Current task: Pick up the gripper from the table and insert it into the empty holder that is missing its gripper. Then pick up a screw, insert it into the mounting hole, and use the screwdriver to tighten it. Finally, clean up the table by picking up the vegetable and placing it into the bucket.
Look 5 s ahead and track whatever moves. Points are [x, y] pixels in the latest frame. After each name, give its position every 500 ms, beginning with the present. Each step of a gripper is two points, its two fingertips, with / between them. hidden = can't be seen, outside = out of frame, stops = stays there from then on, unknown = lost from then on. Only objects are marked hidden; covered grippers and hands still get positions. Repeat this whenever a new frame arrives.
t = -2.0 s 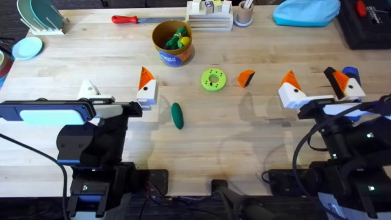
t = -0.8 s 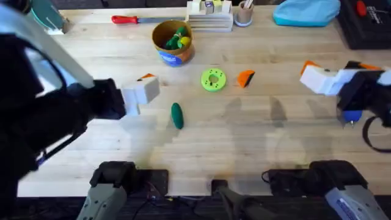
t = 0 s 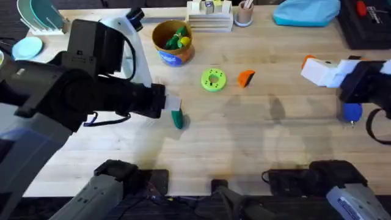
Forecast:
left gripper: [125, 98]/[173, 104] [141, 94]/[193, 103] [129, 84]/[186, 91] [117, 73]/[179, 79] [106, 62]/[172, 67] [115, 69]/[176, 74] [125, 76]/[179, 81] stops
right gripper: [307, 56]/[351, 57] [307, 56]/[351, 57] [307, 56]/[351, 57] [307, 56]/[351, 57] [307, 56]/[351, 57] [307, 56]/[351, 57] [307, 56]/[351, 57] [307, 56]/[351, 57] [277, 66]/[320, 66] [247, 75]/[284, 72] [241, 78]/[271, 74]

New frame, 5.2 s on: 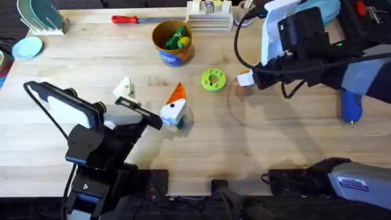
orange gripper fingertip: [246, 78] [244, 78] [243, 55] [194, 87] [183, 94] [174, 90] [162, 89] [154, 89] [154, 90] [156, 91] [162, 93]
left gripper: [127, 77]/[180, 82] [128, 77]/[181, 82] [157, 82]/[204, 109] [170, 89]/[211, 126] [169, 88]/[210, 125] [162, 85]/[206, 116] [154, 81]/[201, 105] [148, 79]/[198, 99] [149, 79]/[198, 99] [152, 80]/[200, 102] [170, 84]/[203, 107]
right gripper: [241, 79]/[269, 75] [246, 77]/[253, 76] [246, 50]/[253, 54] [198, 78]/[202, 84] [187, 83]/[193, 89] [177, 79]/[183, 86] [164, 78]/[170, 85] [155, 78]/[162, 86] [155, 79]/[161, 86] [156, 80]/[162, 88] [155, 84]/[162, 93]

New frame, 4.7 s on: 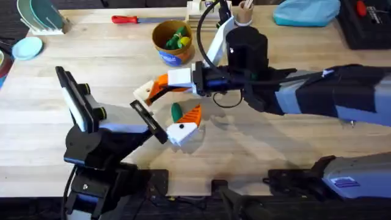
orange gripper fingertip: [158, 92] [164, 94] [166, 94] stops
left gripper: [153, 80]/[200, 104] [181, 86]/[205, 109] [181, 87]/[205, 111] [183, 88]/[205, 112] stops
right gripper: [156, 81]/[163, 89] [154, 86]/[162, 95] [175, 62]/[188, 72] [188, 71]/[200, 76] [201, 81]/[213, 79] [207, 85]/[217, 81] [208, 86]/[215, 82] [208, 86]/[214, 82] [209, 86]/[214, 83] [210, 85]/[213, 83] [209, 80]/[212, 78]

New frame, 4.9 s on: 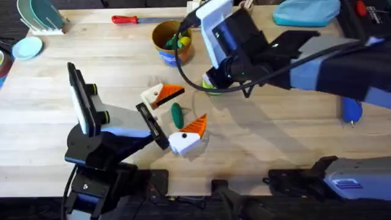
orange gripper fingertip: [168, 95] [169, 96] [178, 105] hidden hidden hidden hidden hidden hidden [181, 109] [187, 120]
small black screw: hidden hidden hidden hidden hidden hidden hidden hidden hidden [172, 111] [174, 119]
left gripper: [185, 89]/[206, 114] [186, 90]/[207, 116] [198, 103]/[213, 137] [200, 106]/[213, 141] [200, 107]/[213, 141] [200, 107]/[213, 141] [200, 108]/[213, 142] [200, 107]/[213, 142] [200, 107]/[213, 141] [200, 110]/[212, 137] [205, 120]/[207, 126]
right gripper: [210, 82]/[213, 81] [206, 71]/[210, 69] [177, 84]/[180, 81] [162, 99]/[165, 97] [163, 101]/[166, 99] [165, 103]/[168, 100] [166, 105]/[171, 101] [164, 106]/[177, 94] [163, 107]/[184, 86] [180, 103]/[208, 72] [261, 105]/[292, 82]

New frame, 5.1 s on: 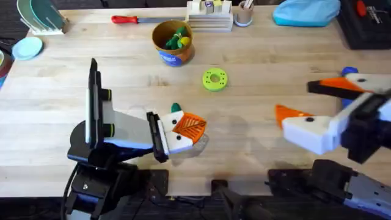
blue electric screwdriver: [351, 95] [351, 95] [351, 95] [350, 88] [346, 69] [342, 49] [312, 34] [248, 29] [202, 45] [168, 58] [159, 65]
right gripper: [276, 106]/[309, 86] [312, 86]/[345, 76] [335, 76]/[365, 75] [337, 72]/[363, 71] [339, 48]/[361, 48] [341, 24]/[358, 26] [317, 7]/[331, 8] [253, 5]/[266, 2] [192, 33]/[206, 14] [149, 55]/[164, 28] [140, 65]/[154, 39]

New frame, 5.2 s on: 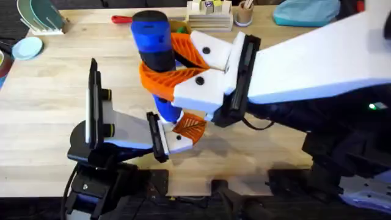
orange gripper fingertip: [188, 122] [188, 122] [188, 122] [188, 122] [188, 122] [188, 122] [188, 121] [185, 115] [183, 109] [178, 111] [170, 120]
small black screw: [174, 122] hidden hidden hidden [174, 122] [174, 122] [174, 121] [172, 114] [170, 108] [165, 108] [157, 117]
blue electric screwdriver: [159, 66] [161, 69] [163, 71] [164, 69] [162, 65] hidden hidden hidden hidden [279, 52] [279, 52]
left gripper: [206, 122]/[206, 124] [206, 122]/[206, 124] [206, 122]/[206, 124] [206, 122]/[206, 124] [206, 122]/[206, 124] [206, 122]/[206, 124] [206, 122]/[207, 124] [203, 116]/[209, 131] [201, 110]/[212, 138] [195, 109]/[210, 136] [185, 115]/[203, 126]
right gripper: [141, 65]/[155, 40] [142, 68]/[156, 41] [144, 69]/[158, 44] [145, 66]/[159, 42] [149, 63]/[163, 39] [221, 62]/[231, 47] [288, 61]/[295, 54] [279, 64]/[291, 53] [269, 68]/[286, 51] [255, 66]/[284, 49] [249, 59]/[284, 49]

